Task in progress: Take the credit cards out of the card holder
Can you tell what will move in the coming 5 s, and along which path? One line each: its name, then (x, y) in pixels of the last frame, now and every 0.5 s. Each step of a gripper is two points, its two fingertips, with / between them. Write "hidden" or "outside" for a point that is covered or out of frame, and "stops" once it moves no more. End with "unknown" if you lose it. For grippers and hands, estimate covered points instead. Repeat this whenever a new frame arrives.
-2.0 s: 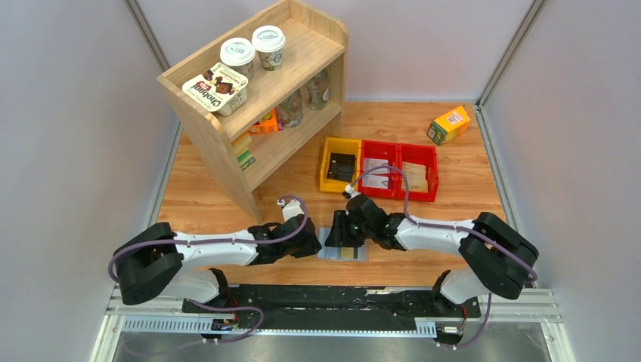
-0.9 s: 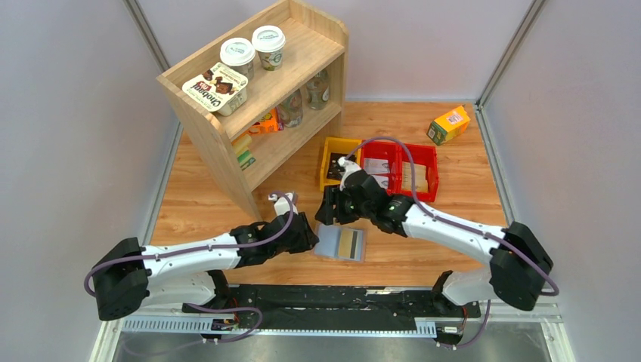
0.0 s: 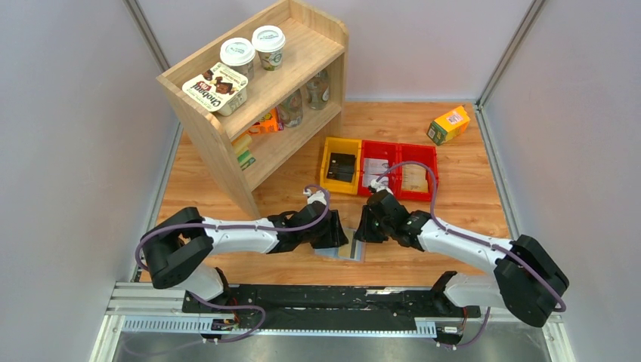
first gold credit card: (348, 245) (346, 245) (347, 245) (347, 244) (346, 244) (339, 246) (335, 247) (334, 247) (332, 246) (329, 245) (339, 233)
robot's left gripper: (334, 242)/(348, 240) (337, 244)/(346, 241) (338, 245)/(342, 243) (339, 242)/(342, 241) (340, 242)/(340, 242) (330, 246)/(330, 246) (325, 247)/(325, 247) (324, 248)/(324, 248) (327, 247)/(334, 244) (327, 242)/(327, 242) (336, 224)/(336, 224)
robot's right gripper: (356, 236)/(358, 236) (356, 240)/(357, 240) (355, 239)/(356, 239) (355, 239)/(356, 239) (355, 239)/(356, 239) (352, 239)/(354, 240) (349, 235)/(351, 235) (340, 240)/(342, 241) (340, 240)/(341, 241) (341, 241)/(342, 241) (342, 210)/(353, 212)

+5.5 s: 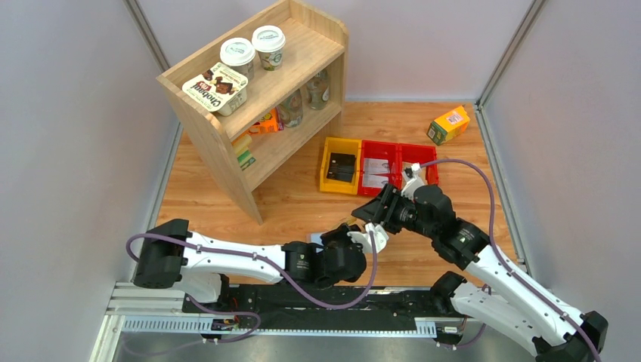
first gold credit card: (351, 221) hidden (371, 199) (427, 180) (414, 177) stops
robot's left gripper: (345, 224)/(345, 224) (351, 225)/(352, 226) (325, 210)/(343, 223) (307, 222)/(326, 226) (308, 228)/(327, 230) (308, 233)/(327, 233) (312, 239)/(326, 239) (312, 244)/(324, 244) (313, 249)/(319, 248) (317, 248)/(322, 248) (318, 249)/(323, 248)
robot's right gripper: (354, 213)/(365, 218) (356, 221)/(356, 221) (378, 202)/(378, 202) (431, 181)/(431, 181) (416, 169)/(418, 171) (422, 163)/(433, 171) (371, 201)/(383, 204) (348, 240)/(361, 240) (345, 246)/(356, 245) (343, 248)/(353, 247) (334, 246)/(347, 245)

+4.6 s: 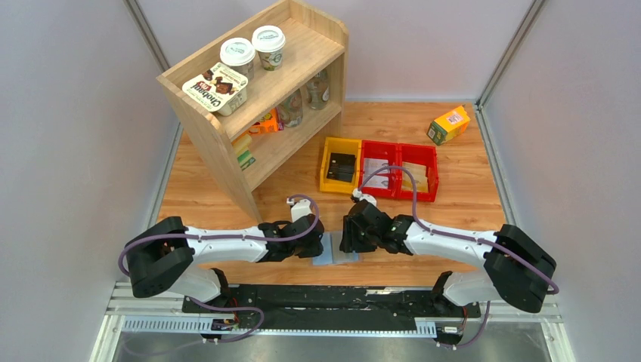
robot's left gripper: (318, 249)/(323, 248) (319, 249)/(324, 248) (313, 250)/(319, 249) (300, 240)/(310, 237) (294, 244)/(304, 241) (290, 241)/(300, 237) (302, 243)/(311, 239) (316, 246)/(326, 242) (323, 246)/(331, 241) stops
robot's right gripper: (341, 248)/(352, 247) (329, 245)/(343, 244) (324, 244)/(337, 242) (324, 244)/(337, 242) (312, 248)/(323, 246) (304, 252)/(308, 252) (322, 234)/(323, 234) (337, 239)/(338, 239) stops

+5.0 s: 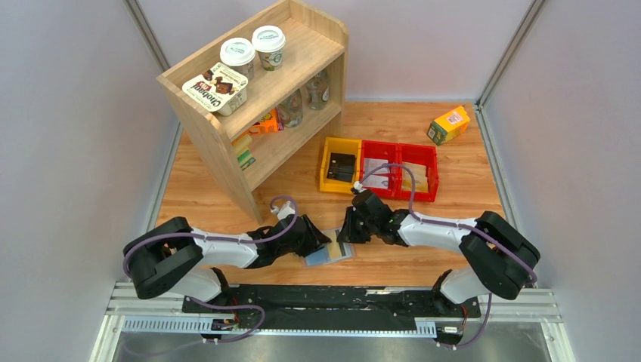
robot's left gripper: (323, 246)/(330, 240) (328, 245)/(334, 240) (323, 247)/(330, 243) (324, 247)/(330, 243) (327, 246)/(331, 242) (324, 245)/(327, 243) (326, 242)/(326, 242) (324, 244)/(325, 244) (316, 248)/(316, 248) (311, 250)/(311, 250) (309, 248)/(314, 245)

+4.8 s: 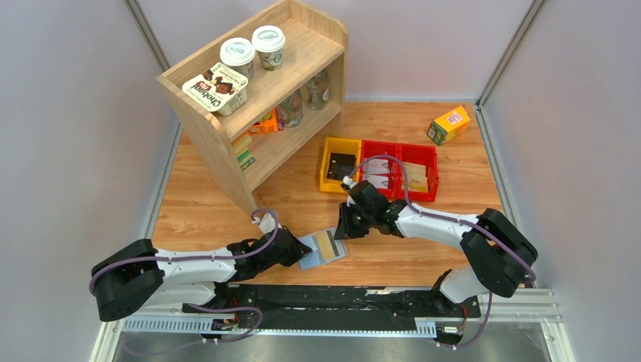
second gold credit card: (327, 246) (324, 247) (323, 246) (322, 246) (323, 244) (323, 244) (318, 243) (313, 238) (311, 225) hidden (333, 209)
robot's left gripper: (310, 250)/(311, 249) (313, 244)/(321, 239) (308, 246)/(316, 241) (314, 245)/(319, 241) (317, 239)/(319, 238) (320, 242)/(322, 241) (317, 240)/(318, 239) (308, 236)/(308, 236) (310, 225)/(310, 225) (320, 219)/(320, 219) (332, 218)/(332, 218)
robot's right gripper: (335, 237)/(337, 237) (331, 241)/(332, 241) (331, 242)/(332, 242) (331, 241)/(332, 241) (332, 241)/(332, 241) (332, 241)/(332, 241) (333, 242)/(333, 242) (333, 241)/(334, 241) (330, 219)/(340, 220) (337, 200)/(351, 205) (334, 209)/(335, 210)

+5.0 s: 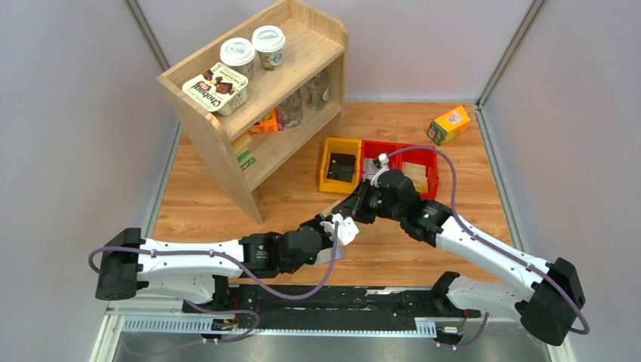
second gold credit card: (333, 209) (383, 189) (422, 173) (417, 176) hidden (415, 177) stops
robot's left gripper: (332, 218)/(332, 218) (312, 207)/(332, 224) (301, 217)/(324, 226) (304, 222)/(326, 229) (308, 229)/(328, 234) (312, 237)/(324, 239) (296, 247)/(307, 247) (295, 250)/(301, 249) stops
robot's right gripper: (334, 209)/(335, 210) (376, 191)/(376, 191) (428, 171)/(428, 171) (415, 169)/(423, 174) (413, 162)/(426, 169) (348, 222)/(356, 222) (331, 245)/(339, 244) (329, 247)/(337, 247) (322, 246)/(332, 245) (315, 243)/(325, 242) (309, 247)/(317, 246)

